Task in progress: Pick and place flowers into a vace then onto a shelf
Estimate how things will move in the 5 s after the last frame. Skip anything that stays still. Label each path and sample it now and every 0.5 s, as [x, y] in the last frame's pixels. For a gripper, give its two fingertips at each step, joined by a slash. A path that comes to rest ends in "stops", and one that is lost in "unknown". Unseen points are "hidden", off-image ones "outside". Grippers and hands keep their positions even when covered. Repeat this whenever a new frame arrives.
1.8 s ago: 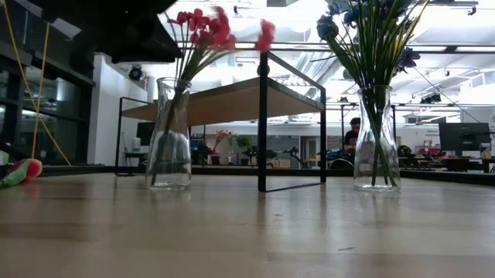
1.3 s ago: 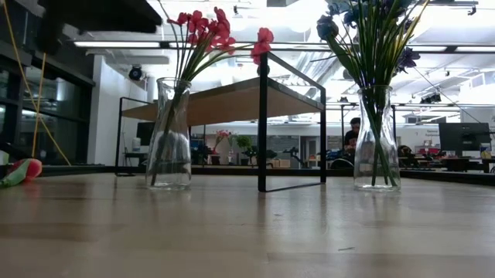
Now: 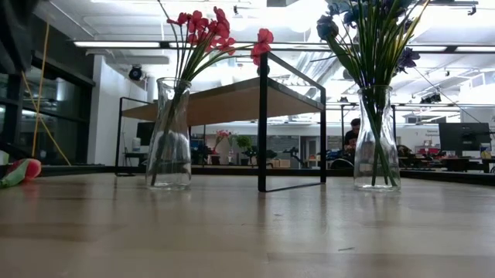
robot's left gripper: [7, 62]/[31, 58] [17, 88]/[38, 90] [24, 129]/[43, 130] [42, 127]/[59, 127] [56, 125]/[73, 124] [38, 126]/[86, 125] outside/[43, 132] outside/[50, 171] outside/[59, 183] outside/[58, 184] outside/[65, 183]

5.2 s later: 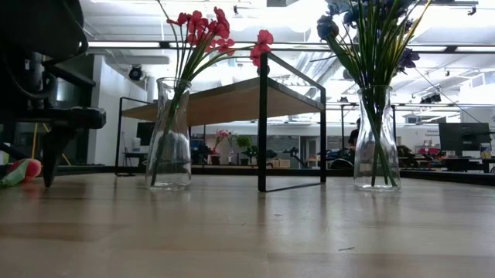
red tulip with green stem: [19, 173] [19, 173] [33, 179] [48, 185] [54, 179] [74, 100] [91, 51] hidden [156, 9] [165, 21] [173, 32]
robot's left gripper: outside/[65, 183] outside/[62, 183] [3, 187]/[57, 182] [45, 185]/[62, 183] [73, 178]/[77, 178] [70, 98]/[73, 98] [94, 44]/[98, 44] outside outside outside outside

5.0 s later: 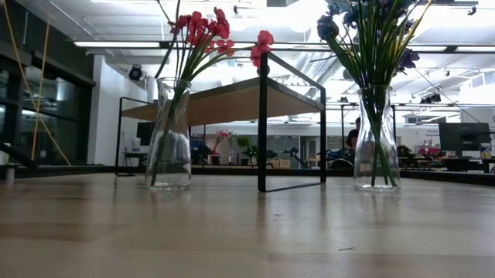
red tulip with green stem: [173, 32] [182, 50] [188, 64] [186, 73] [184, 82] [183, 86] stops
robot's left gripper: outside outside outside [198, 10]/[205, 8] [194, 23]/[205, 19] [187, 21]/[198, 18] outside outside outside outside outside

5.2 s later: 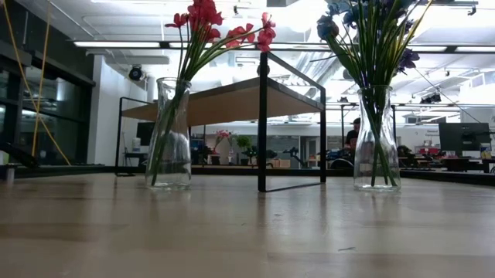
bunch of red flowers with dark stem: hidden hidden hidden hidden hidden hidden hidden hidden hidden [41, 133] [62, 80]
robot's left gripper: outside outside outside outside outside outside outside outside outside outside [38, 68]/[46, 69]

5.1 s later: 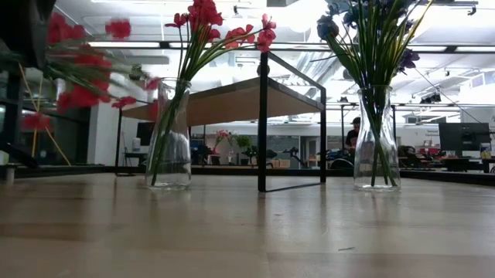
bunch of red flowers with dark stem: [66, 69] [102, 43] [137, 17] hidden hidden [152, 9] [163, 15] [166, 19] [169, 26] [173, 37] [175, 53]
robot's left gripper: [38, 62]/[46, 63] outside/[9, 27] outside outside outside outside [169, 6]/[171, 4] [171, 18]/[174, 16] [176, 32]/[178, 30] [173, 48]/[185, 38] [168, 56]/[186, 41]

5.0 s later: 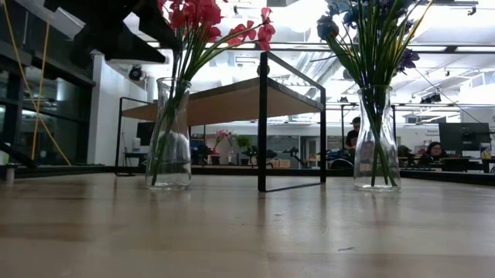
robot's left gripper: [168, 56]/[186, 41] [145, 54]/[175, 24] [118, 16]/outside outside outside outside outside [117, 35]/[108, 3] [119, 33]/outside [114, 35]/outside [115, 30]/outside

